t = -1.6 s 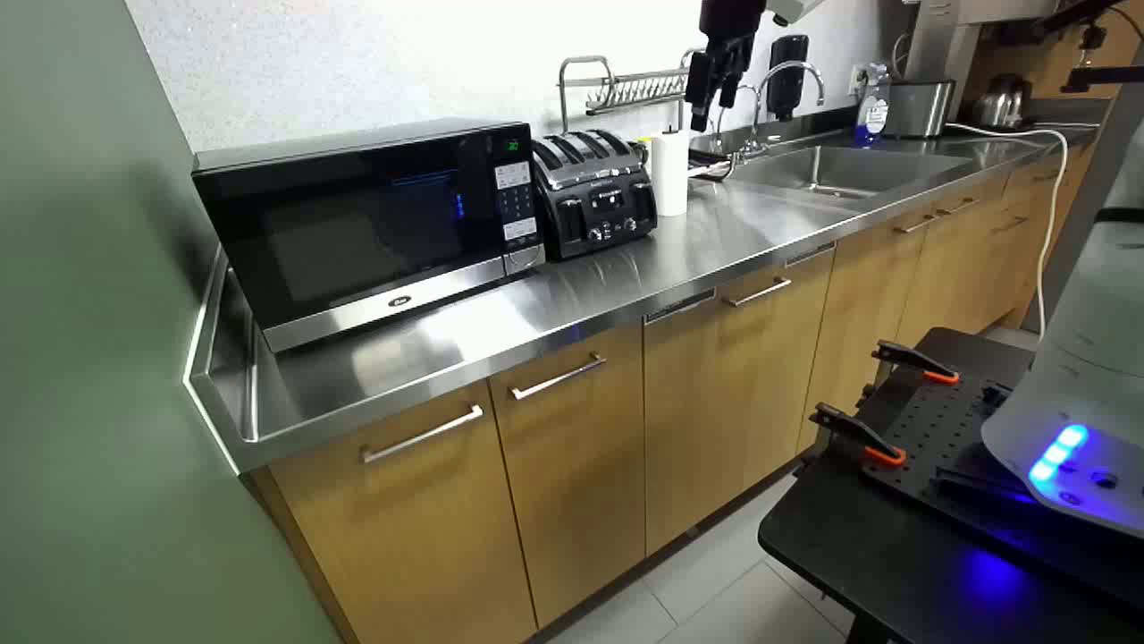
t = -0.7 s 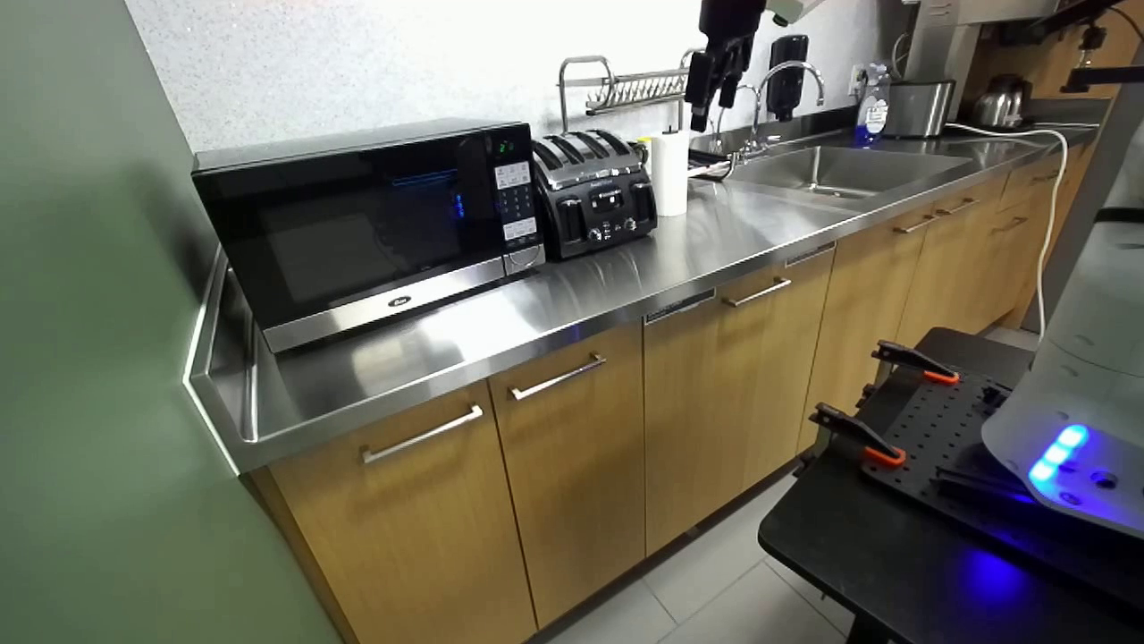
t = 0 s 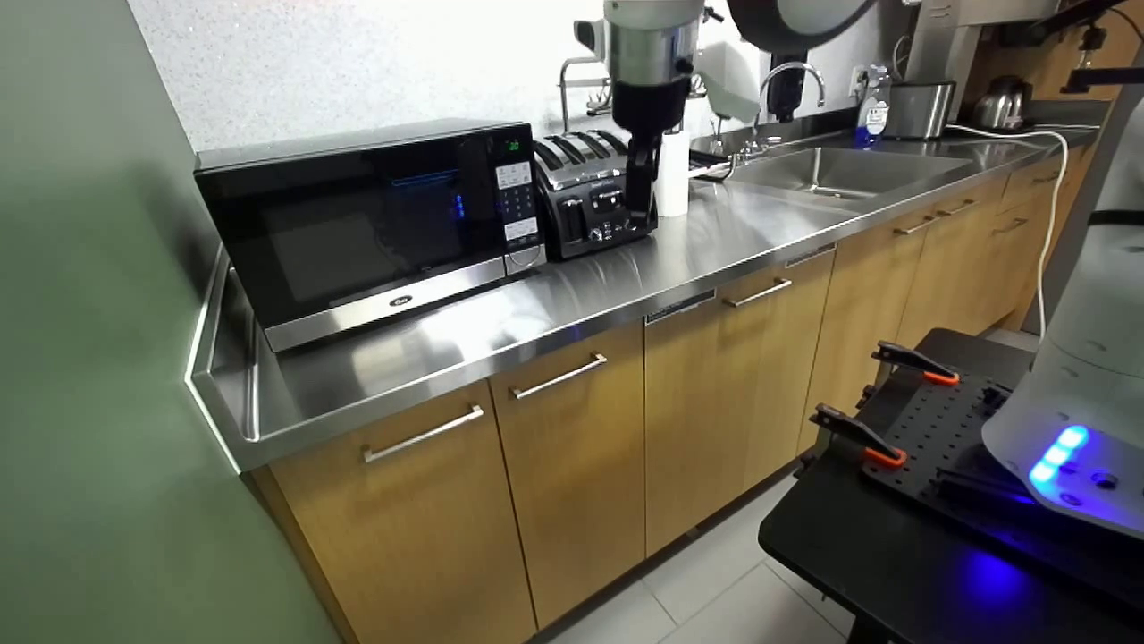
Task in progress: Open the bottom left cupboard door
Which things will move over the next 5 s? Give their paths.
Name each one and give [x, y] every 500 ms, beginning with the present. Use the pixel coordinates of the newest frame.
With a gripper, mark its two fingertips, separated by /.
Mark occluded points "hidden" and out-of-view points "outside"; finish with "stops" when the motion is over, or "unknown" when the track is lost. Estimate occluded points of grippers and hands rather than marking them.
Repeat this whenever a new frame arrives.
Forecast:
gripper: [642, 179]/[636, 226] [630, 223]/[631, 277] [627, 226]/[630, 283] [604, 306]/[619, 374] [582, 366]/[600, 432] [571, 355]/[587, 419] [529, 387]/[537, 447] [519, 399]/[528, 457] [505, 396]/[517, 450] [485, 389]/[499, 433] [471, 399]/[484, 440]

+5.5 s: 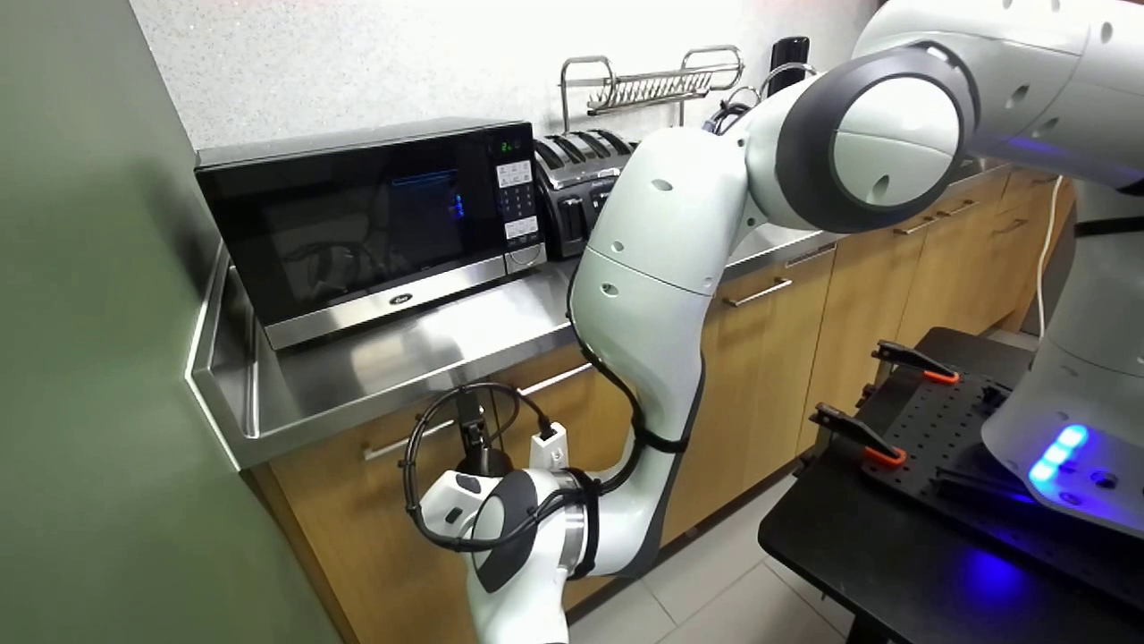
wooden cupboard door with metal handle: [422, 533] [422, 533] [422, 533] [422, 533] [422, 534] [424, 540] [411, 559] [325, 580] stops
gripper: [464, 392]/[475, 433] [461, 402]/[466, 420] [459, 412]/[460, 417] [458, 415]/[460, 421] [458, 416]/[460, 422] [461, 425]/[463, 431] [452, 480]/[453, 487] outside outside [329, 610]/outside [431, 449]/[460, 543]

